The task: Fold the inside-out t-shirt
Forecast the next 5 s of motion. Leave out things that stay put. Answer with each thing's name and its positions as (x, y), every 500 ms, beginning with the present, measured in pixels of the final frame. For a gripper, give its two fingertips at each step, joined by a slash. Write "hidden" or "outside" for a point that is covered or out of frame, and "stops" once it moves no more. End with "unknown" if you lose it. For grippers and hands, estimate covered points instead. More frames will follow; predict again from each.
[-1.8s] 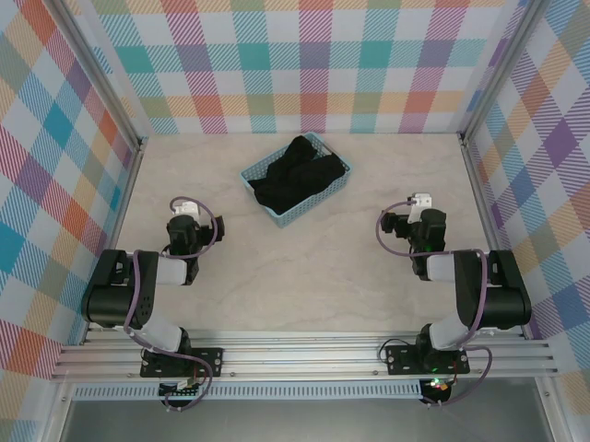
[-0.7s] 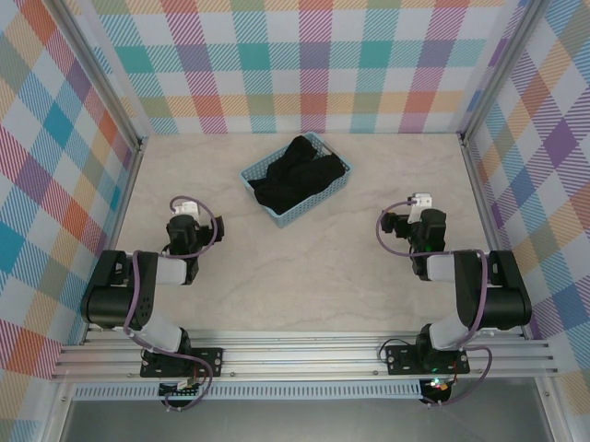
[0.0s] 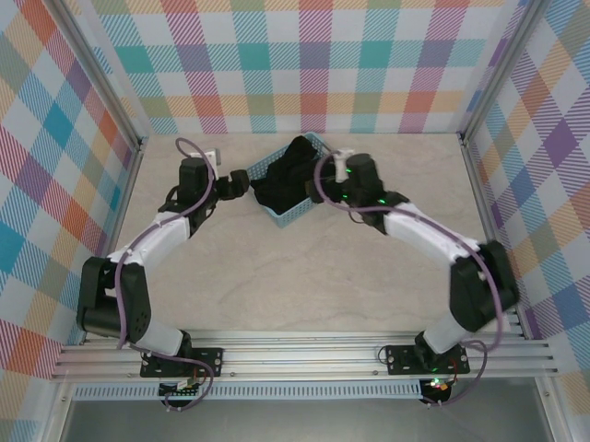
black t-shirt: (296, 178) (296, 178) (296, 174) (315, 174) (360, 177) (354, 180) (349, 183) (344, 186) (337, 206) (337, 206) (332, 201)
light blue plastic basket: (296, 180) (296, 180) (296, 178) (296, 178) (296, 180) (257, 174) (218, 169) (180, 163) stops
robot's left gripper: (216, 179)/(242, 175) (211, 198)/(237, 193) (209, 202)/(235, 196) (222, 188)/(245, 181) (245, 157)/(268, 163) (242, 165)/(250, 168) (157, 173)/(165, 174) (139, 155)/(163, 150) (252, 184)/(272, 183) (282, 206)/(296, 207) (272, 179)/(272, 179)
robot's right gripper: (314, 182)/(344, 175) (291, 189)/(316, 174) (295, 176)/(298, 174) (315, 124)/(316, 124) (363, 134)/(366, 134) (383, 166)/(386, 166) (385, 160)/(387, 160) (343, 150)/(345, 150) (356, 194)/(380, 191) (348, 238)/(372, 234) (383, 191)/(383, 191)

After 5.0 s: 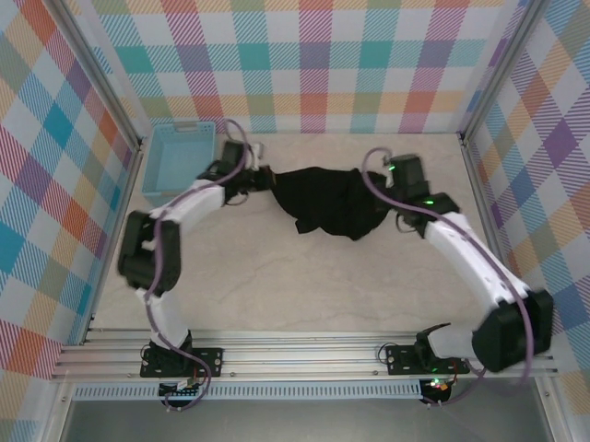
black t-shirt: (332, 201) (304, 186) (290, 164) (308, 183) (325, 202) (325, 202) (315, 199) (303, 196) (304, 198) (338, 210) (372, 221)
robot's left gripper: (270, 177)/(271, 177) (181, 97)/(181, 97) (106, 93)/(106, 93) (213, 90)/(230, 88) (283, 195)/(303, 204) (351, 257)/(353, 261) (275, 229)/(276, 229) (277, 231)/(277, 231) (247, 191)/(247, 191) (146, 112)/(146, 112) (219, 87)/(223, 88)
robot's right gripper: (384, 188)/(384, 188) (431, 113)/(431, 113) (471, 112)/(471, 112) (396, 104)/(403, 104) (376, 199)/(396, 200) (402, 195)/(421, 204) (374, 205)/(391, 211) (375, 215)/(389, 220) (399, 169)/(399, 169) (486, 120)/(486, 120) (422, 92)/(422, 92)

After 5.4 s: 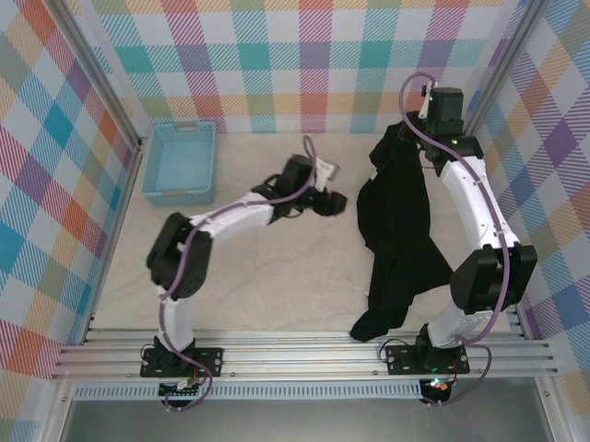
black t-shirt: (399, 230) (399, 231) (399, 232) (386, 223) (363, 207) (341, 192) (314, 193) (311, 212) stops
robot's left gripper: (329, 193)/(343, 200) (361, 224)/(374, 230) (356, 223)/(369, 230) (359, 225)/(359, 225) (219, 103)/(220, 103) (172, 114)/(173, 114) (209, 73)/(209, 73) (230, 119)/(251, 119) (300, 251)/(313, 267) (324, 288)/(326, 295) (327, 281)/(327, 281)
robot's right gripper: (412, 119)/(412, 119) (413, 122)/(413, 122) (416, 123)/(416, 123) (418, 123)/(418, 123) (472, 100)/(472, 100) (481, 113)/(481, 113) (410, 80)/(410, 80) (359, 148)/(375, 150) (364, 228)/(385, 229) stops

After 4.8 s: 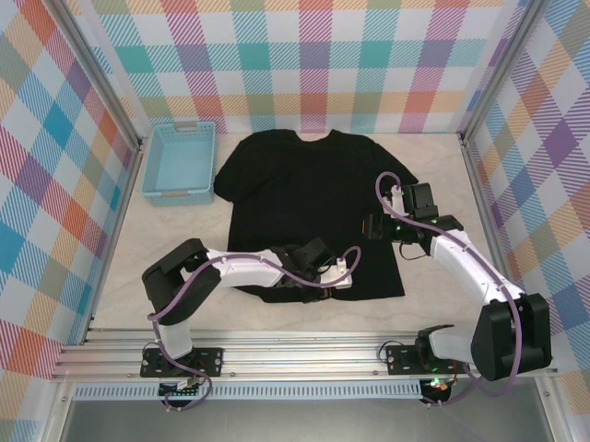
robot's left gripper: (327, 289)/(327, 289) (324, 262)/(324, 262) (319, 251)/(320, 252) (293, 249)/(306, 258) (304, 266)/(316, 290) (314, 278)/(319, 302) (317, 268)/(320, 278) (306, 249)/(312, 262) (299, 255)/(305, 264) (296, 260)/(303, 270) (293, 256)/(301, 268)
robot's right gripper: (368, 227)/(388, 229) (362, 244)/(381, 246) (345, 259)/(362, 260) (342, 259)/(359, 260) (342, 260)/(359, 261) stops

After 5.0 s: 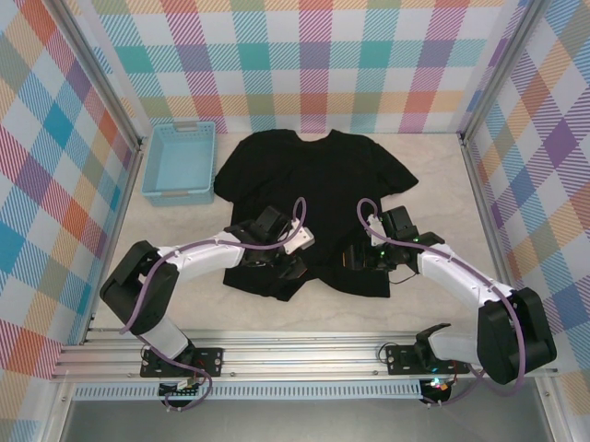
robot's left gripper: (293, 256)/(301, 268) (291, 256)/(299, 266) (294, 258)/(299, 264) (297, 264)/(297, 265) (297, 248)/(297, 248) (294, 242)/(294, 242) (294, 241)/(294, 241) (292, 238)/(303, 249) (297, 249)/(300, 252) (302, 226)/(302, 226) (298, 216)/(299, 216)
robot's right gripper: (346, 261)/(364, 262) (346, 261)/(364, 262) (346, 261)/(364, 262) (346, 261)/(364, 262) (333, 260)/(348, 257) (316, 264)/(330, 258) (315, 253)/(316, 253) (309, 242)/(309, 242) (313, 240)/(313, 240) (309, 271)/(318, 261) (289, 257)/(293, 254)

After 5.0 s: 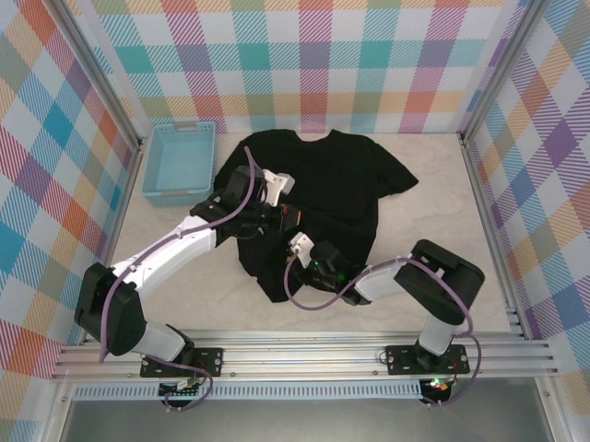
black t-shirt: (311, 204) (312, 200) (317, 202) (322, 203) (325, 204) (325, 203) (322, 199) (315, 198) (311, 206) (317, 208) (323, 194)
robot's left gripper: (298, 216)/(299, 216) (300, 204)/(301, 204) (316, 188)/(316, 189) (321, 182)/(322, 182) (301, 178)/(301, 178) (302, 179)/(302, 180) (295, 179)/(296, 179) (250, 143)/(251, 143) (208, 141)/(208, 141) (268, 210)/(268, 210) (265, 248)/(275, 246)
robot's right gripper: (289, 258)/(293, 254) (299, 222)/(303, 220) (295, 211)/(304, 209) (297, 203)/(312, 203) (299, 201)/(318, 200) (302, 196)/(324, 189) (307, 187)/(328, 179) (323, 205)/(323, 205) (315, 212)/(315, 212) (317, 149)/(317, 149) (335, 112)/(335, 112)

